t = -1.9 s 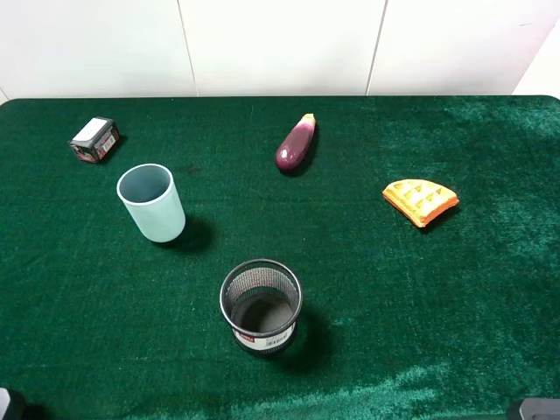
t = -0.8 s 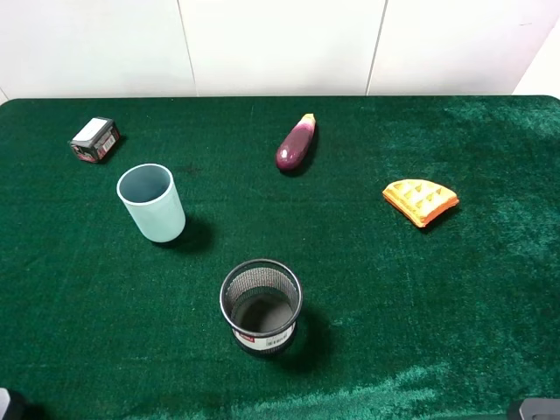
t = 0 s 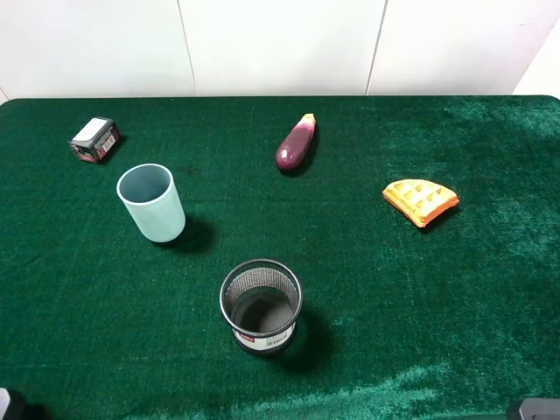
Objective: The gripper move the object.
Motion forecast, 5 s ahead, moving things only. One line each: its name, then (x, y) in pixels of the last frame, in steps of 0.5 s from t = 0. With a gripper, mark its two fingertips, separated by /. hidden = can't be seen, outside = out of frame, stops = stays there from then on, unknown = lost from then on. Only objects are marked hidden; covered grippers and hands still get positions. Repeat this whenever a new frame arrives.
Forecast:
black two-finger gripper: outside outside (523, 162)/(545, 158) (481, 173)/(510, 167) (448, 185)/(473, 176) (422, 194)/(445, 183) (412, 199)/(434, 186) (403, 204)/(427, 186) (398, 214)/(428, 187) (397, 218)/(430, 188) (402, 216)/(429, 190)

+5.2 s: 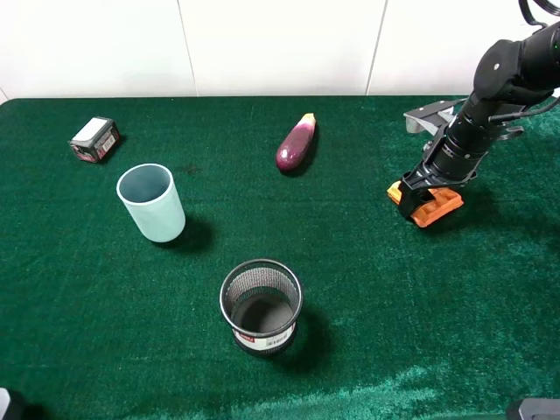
orange toy waffle wedge: (425, 202) (435, 191) (440, 172) (433, 157) (426, 142) (394, 139) (362, 146) (327, 132) (272, 145) (210, 175) (176, 205)
black two-finger gripper: (403, 215)/(429, 191) (412, 203)/(439, 179) (415, 185)/(446, 161) (407, 170)/(443, 146) (399, 155)/(439, 130) (364, 155)/(411, 128) (331, 160)/(380, 134) (295, 148)/(345, 119) (238, 168)/(293, 130) (176, 202)/(235, 155) (145, 232)/(200, 185)

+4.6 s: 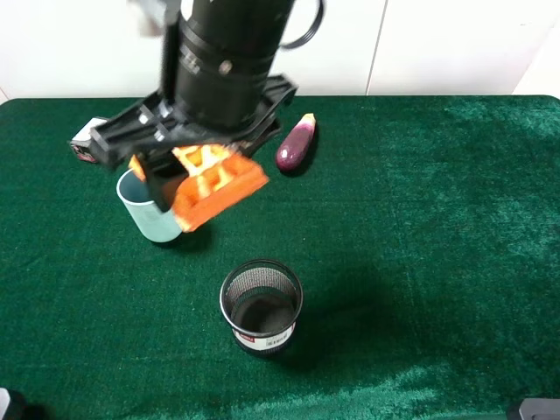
orange toy waffle wedge: (198, 181) (170, 211) (143, 242) (126, 271) (146, 287) (157, 290) (158, 294) (157, 297) stops
black two-finger gripper: (164, 209)/(223, 160) (140, 238)/(194, 191) (117, 266)/(166, 221) (105, 293)/(147, 251) (128, 308)/(164, 266) (139, 311)/(174, 269) (141, 314)/(174, 273) (137, 320)/(175, 271) (132, 324)/(179, 266) (124, 317)/(175, 256) (114, 300)/(171, 235)

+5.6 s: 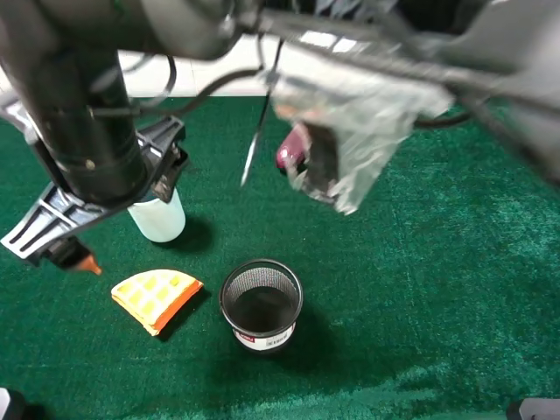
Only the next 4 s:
black two-finger gripper: (99, 271)/(166, 200) (76, 204)/(162, 126) (194, 151)/(278, 89) (313, 100)/(394, 54) (462, 125)/(526, 96) outside outside outside outside

